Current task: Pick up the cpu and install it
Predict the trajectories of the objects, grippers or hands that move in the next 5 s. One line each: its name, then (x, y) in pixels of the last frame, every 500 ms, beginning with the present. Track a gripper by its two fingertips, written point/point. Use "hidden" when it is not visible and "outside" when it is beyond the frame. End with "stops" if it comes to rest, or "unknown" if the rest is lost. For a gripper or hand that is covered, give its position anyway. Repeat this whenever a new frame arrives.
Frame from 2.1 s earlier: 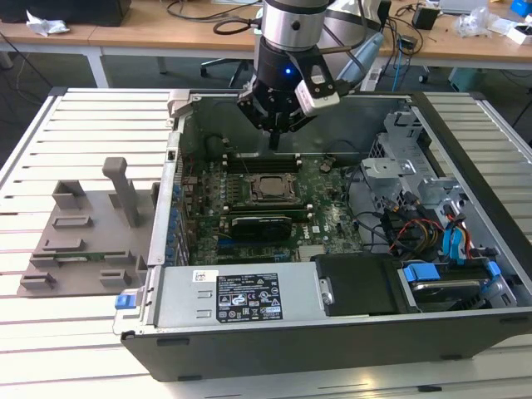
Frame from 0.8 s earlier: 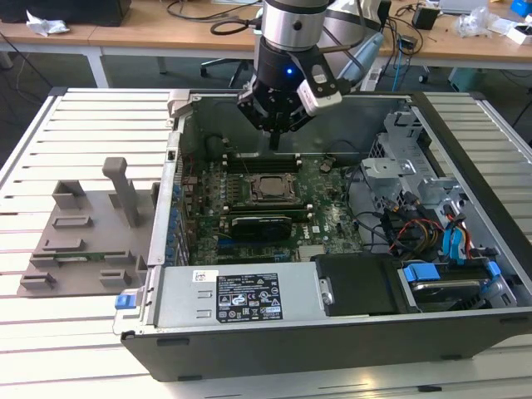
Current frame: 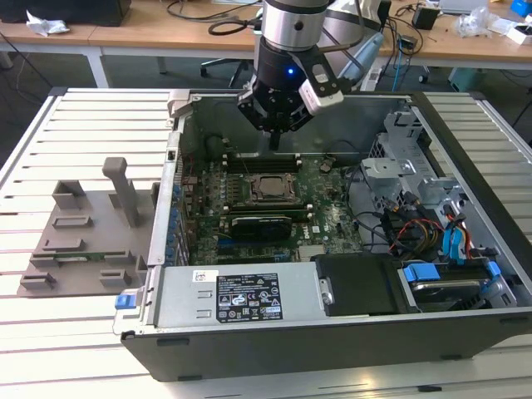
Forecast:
gripper: (273, 149)/(273, 149) (273, 149)/(272, 149) (263, 149)/(263, 149) (260, 149)/(260, 149) (254, 149)/(254, 149) (248, 150)/(248, 150) (243, 150)/(243, 150) (239, 150)/(239, 150) (235, 151)/(235, 151) (232, 151)/(232, 151) (231, 151)/(230, 151)

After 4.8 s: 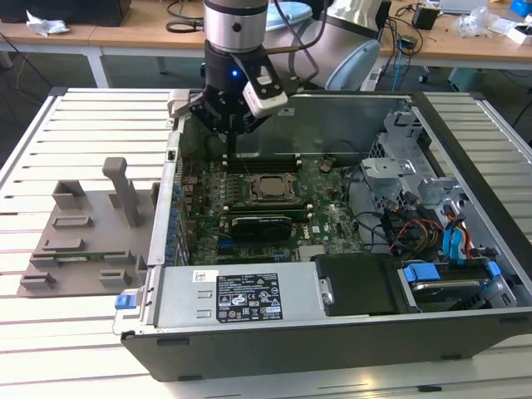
gripper: (231, 151)/(231, 151) (230, 152)/(230, 152) (229, 152)/(229, 152) (228, 154)/(228, 154) (228, 154)/(227, 154) (228, 152)/(227, 152) (228, 152)/(228, 152) (232, 152)/(231, 152) (235, 152)/(235, 152) (240, 152)/(240, 152) (244, 152)/(243, 152)

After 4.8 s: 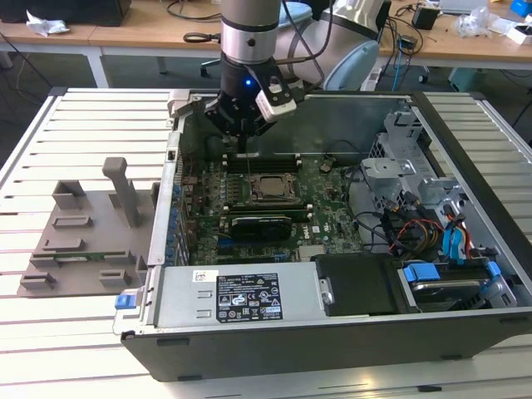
metal CPU socket lever: (249, 163) (253, 164) (257, 165) (262, 166) (266, 167) stops
gripper: (242, 152)/(242, 152) (245, 152)/(245, 152) (248, 152)/(247, 152) (251, 152)/(251, 152) (253, 152)/(253, 152) (254, 152)/(253, 152) (253, 153)/(253, 153) (253, 155)/(253, 155) stops

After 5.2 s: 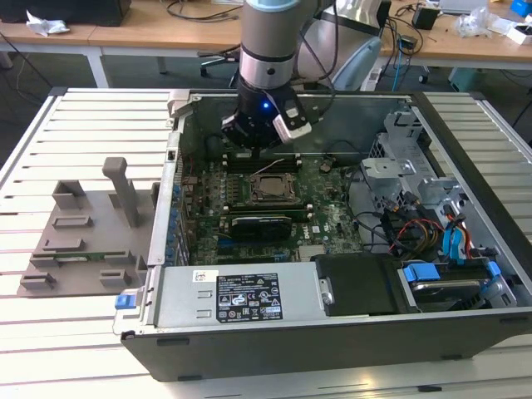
gripper: (255, 162)/(254, 162) (257, 165)/(256, 165) (258, 166)/(258, 166) (261, 168)/(260, 168) (265, 170)/(264, 170) (268, 171)/(268, 171) (272, 172)/(271, 172) (274, 173)/(274, 173) stops

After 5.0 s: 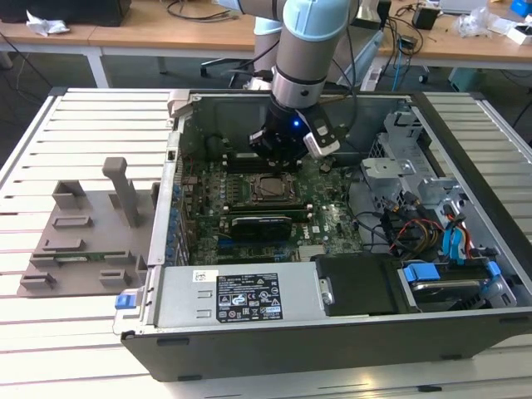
gripper: (276, 173)/(276, 173) (276, 175)/(276, 175) (277, 175)/(277, 175) (277, 173)/(277, 173) (278, 172)/(278, 172) (278, 172)/(278, 173) (278, 173)/(278, 173) (279, 172)/(278, 172) (279, 169)/(279, 169) (279, 165)/(279, 165) (280, 162)/(280, 162)

